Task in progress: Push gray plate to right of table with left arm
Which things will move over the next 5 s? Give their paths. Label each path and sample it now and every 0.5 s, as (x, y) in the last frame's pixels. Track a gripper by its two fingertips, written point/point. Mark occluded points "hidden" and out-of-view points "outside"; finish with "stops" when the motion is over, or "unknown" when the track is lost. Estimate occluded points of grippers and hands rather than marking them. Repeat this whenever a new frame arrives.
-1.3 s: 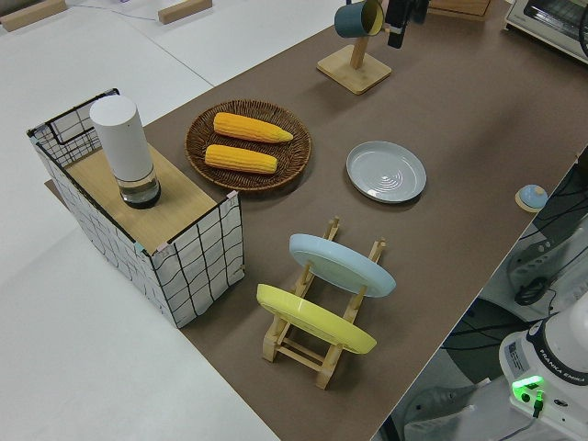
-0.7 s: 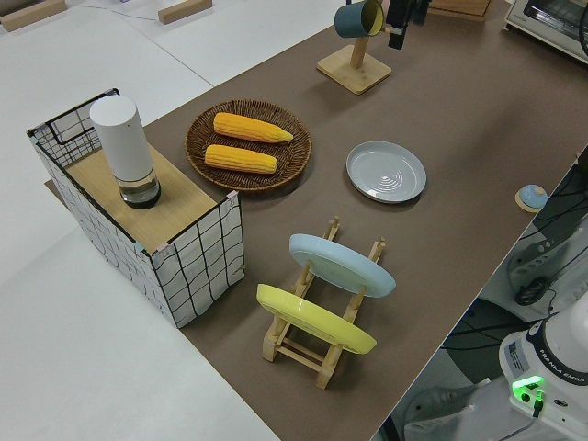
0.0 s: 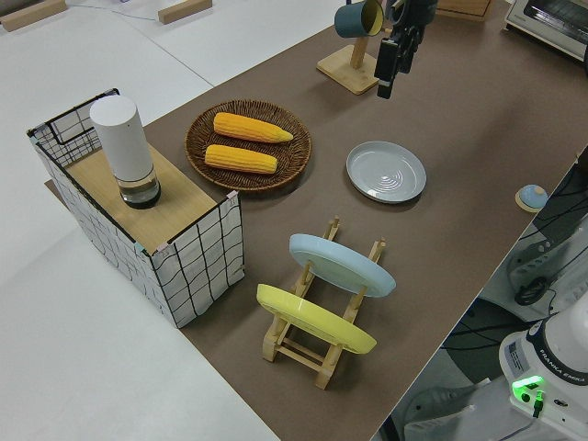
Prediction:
gray plate: (386, 172) (386, 172) (386, 172) (386, 172) (386, 172) (387, 173) (398, 159) (420, 136) (446, 117) (473, 98) (481, 92)
black robot gripper: (383, 97)/(404, 73) (371, 152)/(379, 144) (368, 183)/(371, 180) (368, 202)/(372, 200) (368, 206)/(371, 204) (366, 202)/(370, 200) (381, 186)/(385, 184) (411, 162)/(415, 160) (442, 142)/(445, 140) (472, 122)/(476, 120) (473, 109)/(477, 107)

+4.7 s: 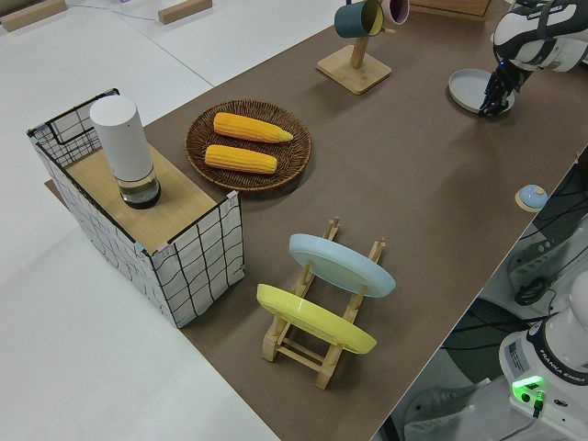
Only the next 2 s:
black robot gripper: (482, 115)/(486, 113) (468, 106)/(472, 104) (454, 98)/(458, 96) (437, 87)/(444, 84) (410, 70)/(430, 56)

